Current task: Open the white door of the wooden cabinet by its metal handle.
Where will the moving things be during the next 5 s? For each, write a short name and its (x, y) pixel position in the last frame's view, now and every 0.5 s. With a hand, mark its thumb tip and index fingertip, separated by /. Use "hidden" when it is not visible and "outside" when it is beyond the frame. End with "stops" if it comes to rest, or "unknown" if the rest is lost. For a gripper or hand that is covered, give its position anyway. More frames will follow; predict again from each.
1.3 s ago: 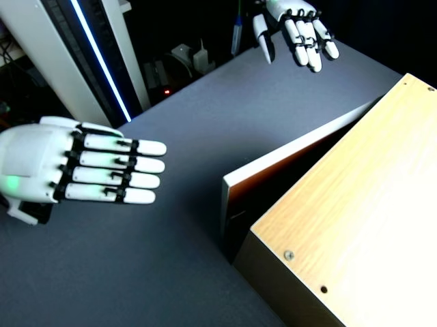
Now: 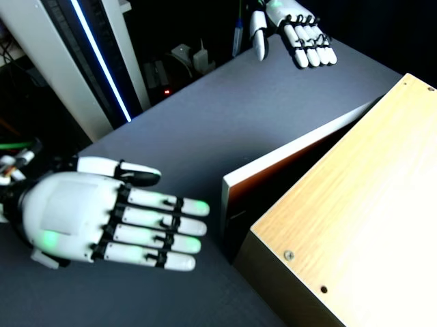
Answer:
white cabinet door with brown inner face: (287, 174) (287, 174) (286, 173) (283, 159) (279, 146) (278, 130) (281, 119) (286, 113) (290, 107) (295, 101) (297, 99)
left white robot hand: (159, 176)/(208, 209) (173, 183)/(223, 220) (183, 183)/(236, 217) (179, 159)/(232, 183) (176, 136)/(229, 148) (174, 110)/(229, 116) (172, 96)/(228, 95) (179, 85)/(233, 81) (190, 74)/(240, 67) (201, 63)/(248, 54) (202, 57)/(249, 47)
right white robot hand: (261, 59)/(304, 66) (260, 61)/(302, 69) (260, 61)/(302, 69) (261, 59)/(304, 68) (261, 58)/(305, 66) (263, 58)/(306, 66) (264, 57)/(308, 65) (266, 53)/(309, 62) (269, 48)/(310, 58) (271, 43)/(312, 54) (273, 43)/(313, 54)

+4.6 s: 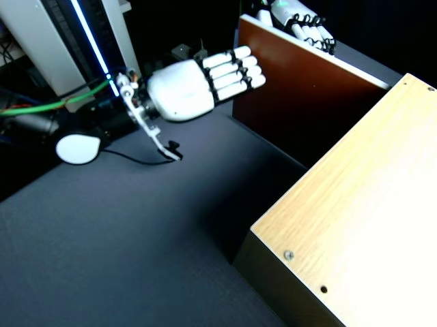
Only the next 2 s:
left white robot hand: (203, 61)/(249, 51) (202, 56)/(249, 46) (200, 52)/(248, 41) (183, 77)/(236, 75) (171, 96)/(227, 102)
right white robot hand: (272, 42)/(312, 53) (273, 43)/(313, 54) (274, 43)/(313, 54) (278, 40)/(322, 55) (281, 37)/(329, 55)

